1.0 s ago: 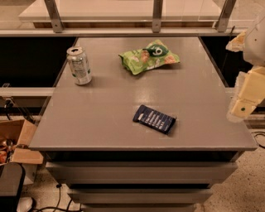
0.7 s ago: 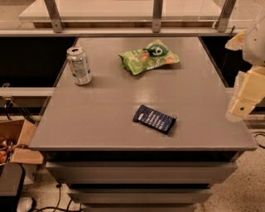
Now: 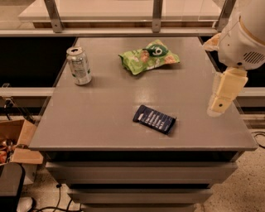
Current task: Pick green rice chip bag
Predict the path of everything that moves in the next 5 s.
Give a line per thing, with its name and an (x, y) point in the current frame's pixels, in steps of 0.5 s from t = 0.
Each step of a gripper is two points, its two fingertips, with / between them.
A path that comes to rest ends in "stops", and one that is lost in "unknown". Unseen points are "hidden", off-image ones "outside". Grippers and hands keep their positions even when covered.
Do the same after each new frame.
robot gripper: (213, 113)/(204, 48) (205, 111)/(193, 48) (196, 105)/(183, 41) (178, 95)/(160, 36) (157, 88)/(136, 41) (157, 82)/(134, 33) (157, 77)/(132, 26) (157, 71)/(130, 25) (156, 65)/(128, 24) (155, 69)/(130, 31) (153, 72)/(133, 40)

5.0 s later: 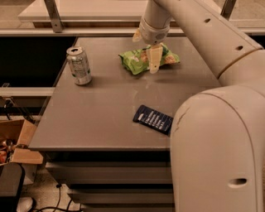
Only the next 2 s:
green rice chip bag: (149, 58) (149, 58) (149, 58) (148, 56) (146, 51)
robot gripper: (153, 72)/(133, 40) (147, 63)/(138, 48) (145, 60)/(140, 51) (144, 56)/(140, 50) (142, 49)/(139, 43)

